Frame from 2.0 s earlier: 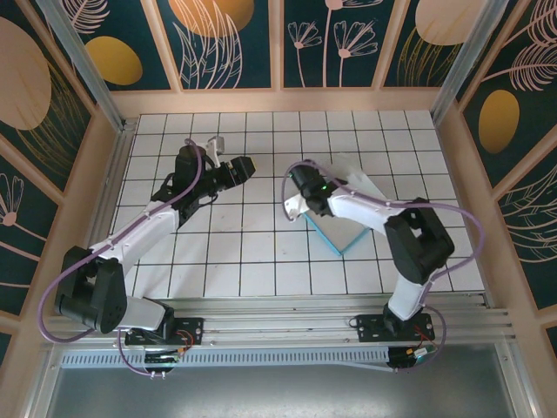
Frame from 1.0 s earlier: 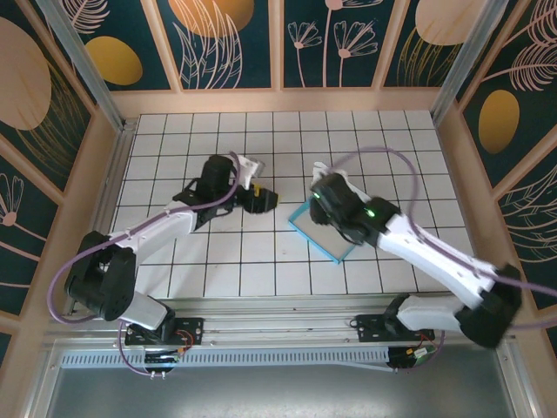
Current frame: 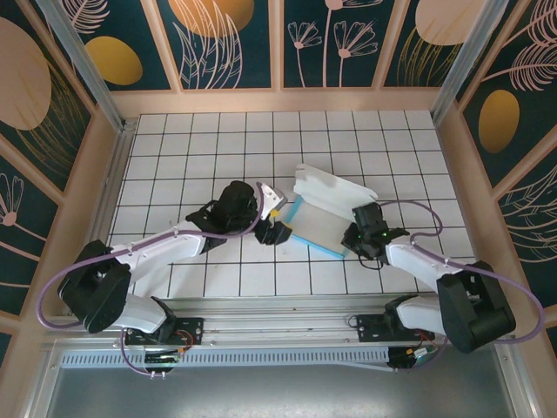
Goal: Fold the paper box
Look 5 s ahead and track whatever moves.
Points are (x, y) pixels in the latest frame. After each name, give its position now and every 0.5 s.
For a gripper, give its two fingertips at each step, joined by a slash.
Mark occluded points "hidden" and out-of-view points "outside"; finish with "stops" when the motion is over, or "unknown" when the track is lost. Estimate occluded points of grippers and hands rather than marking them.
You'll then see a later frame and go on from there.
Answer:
blue and white paper box: (326, 210) (307, 199) (293, 195) (290, 194) (288, 194) (284, 195) stops
robot's left gripper: (279, 213)/(292, 228) (259, 208)/(274, 208) (250, 202)/(260, 200) (254, 206)/(261, 205) (256, 204)/(258, 204) (251, 209)/(256, 209) (249, 210)/(250, 210) (249, 211)/(249, 211) (248, 212)/(252, 212) (250, 213)/(251, 213) (245, 212)/(252, 212)
robot's right gripper: (348, 240)/(351, 241) (336, 221)/(336, 221) (323, 216)/(323, 216) (318, 214)/(319, 214) (319, 215)/(319, 215) (316, 215)/(317, 215) (315, 216)/(315, 216) (314, 216)/(314, 216) (314, 215)/(314, 215) (314, 215)/(315, 215) (309, 212)/(320, 212)

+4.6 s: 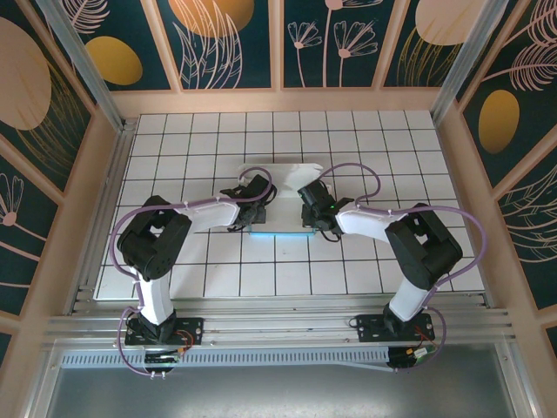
blue and white paper box: (282, 199) (282, 198) (282, 198) (282, 198) (281, 195) (278, 188) (277, 189) (277, 189) (277, 188) (280, 190) (289, 194)
robot's left gripper: (249, 213)/(252, 213) (245, 207)/(253, 207) (226, 177)/(239, 176) (229, 180)/(246, 184) (226, 174)/(242, 180) (232, 165)/(248, 173) (239, 148)/(248, 160) (244, 158)/(247, 162) (244, 163)/(244, 163) (248, 170)/(248, 170) (258, 177)/(258, 177)
robot's right gripper: (313, 215)/(316, 215) (309, 207)/(321, 208) (333, 174)/(351, 173) (317, 181)/(330, 175) (316, 174)/(318, 172) (315, 177)/(316, 176) (314, 176)/(314, 176) (314, 177)/(314, 177) (314, 174)/(314, 173) (316, 172)/(316, 172) (322, 173)/(323, 173)

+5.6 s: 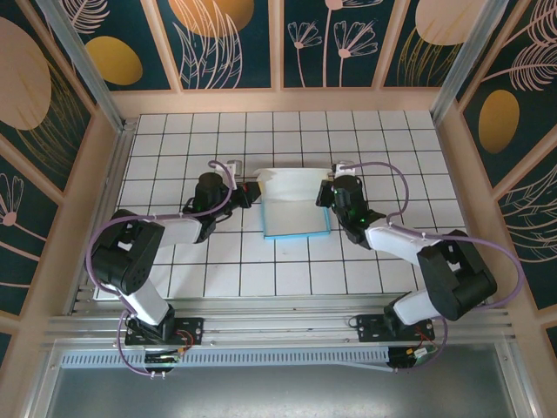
blue and white paper box: (295, 202) (297, 208) (298, 219) (294, 226) (289, 230) stops
robot's left gripper: (262, 185)/(262, 185) (265, 191)/(265, 191) (266, 202)/(266, 202) (268, 236)/(268, 236) (256, 232)/(259, 232) (233, 221)/(239, 216) (246, 224)/(253, 218) (244, 225)/(251, 219) (242, 225)/(249, 218) (247, 225)/(253, 218) (253, 230)/(257, 226)
robot's right gripper: (325, 182)/(325, 182) (328, 192)/(328, 192) (329, 200)/(330, 200) (324, 214)/(324, 214) (324, 220)/(324, 220) (322, 223)/(322, 223) (319, 233)/(325, 232) (313, 232)/(332, 226) (329, 185)/(346, 189) (316, 208)/(330, 213) (313, 216)/(322, 219)

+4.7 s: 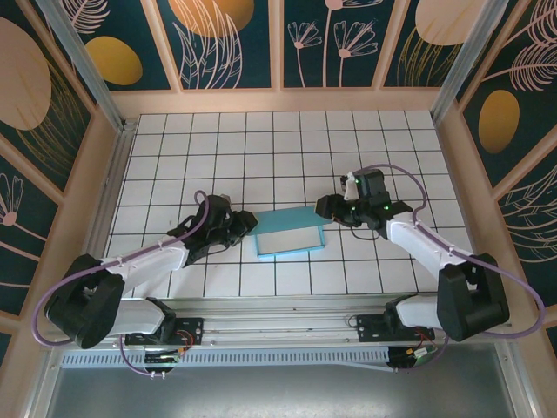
robot's left gripper: (251, 227)/(256, 221) (252, 234)/(257, 229) (253, 238)/(258, 233) (250, 241)/(256, 235) (254, 243)/(259, 237) (256, 242)/(259, 239) (256, 244)/(260, 238) (257, 244)/(260, 240) (258, 246)/(259, 244) (258, 244)/(261, 241) (252, 245)/(257, 241)
robot's right gripper: (316, 209)/(327, 213) (313, 219)/(321, 222) stops

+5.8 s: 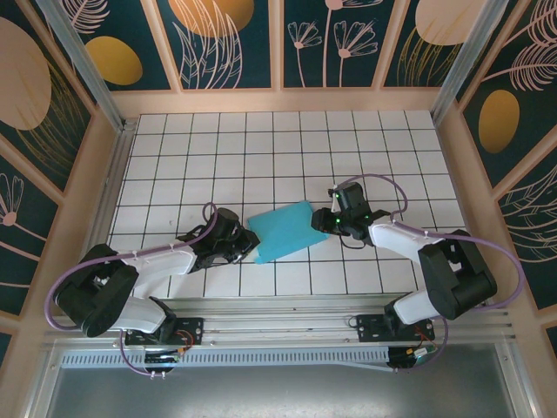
robot's right gripper: (313, 222)/(321, 223) (317, 226)/(325, 228) (314, 224)/(321, 226) (317, 212)/(329, 213) (309, 222)/(323, 223) (312, 224)/(320, 224) (313, 226)/(320, 227) stops

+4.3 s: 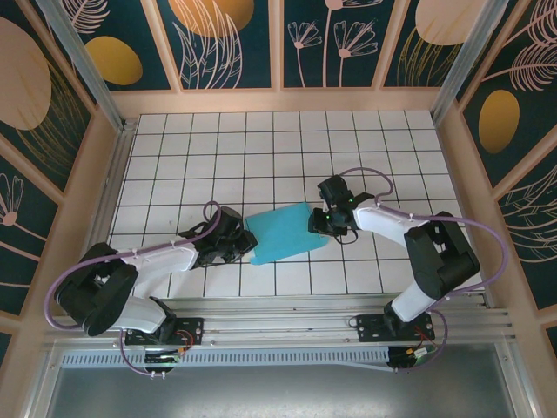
blue and white paper box: (284, 233) (285, 232) (283, 232) (286, 225) (290, 218) (295, 209) (296, 210) (294, 212) (295, 211) (294, 206) (290, 202)
robot's left gripper: (250, 247)/(254, 244) (250, 246)/(256, 243) (249, 246)/(256, 242) (248, 235)/(255, 231) (240, 238)/(253, 227) (254, 223)/(264, 211) (257, 208)/(266, 198) (253, 220)/(264, 209) (264, 216)/(273, 206) (271, 211)/(275, 205) (266, 203)/(270, 197)
robot's right gripper: (313, 229)/(321, 230) (313, 227)/(323, 228) (311, 228)/(319, 229) (314, 225)/(319, 226) (320, 222)/(324, 224) (325, 219)/(329, 221) (325, 219)/(328, 221) (326, 219)/(328, 220) (327, 219)/(328, 220) (327, 217)/(332, 221) (316, 196)/(335, 193)

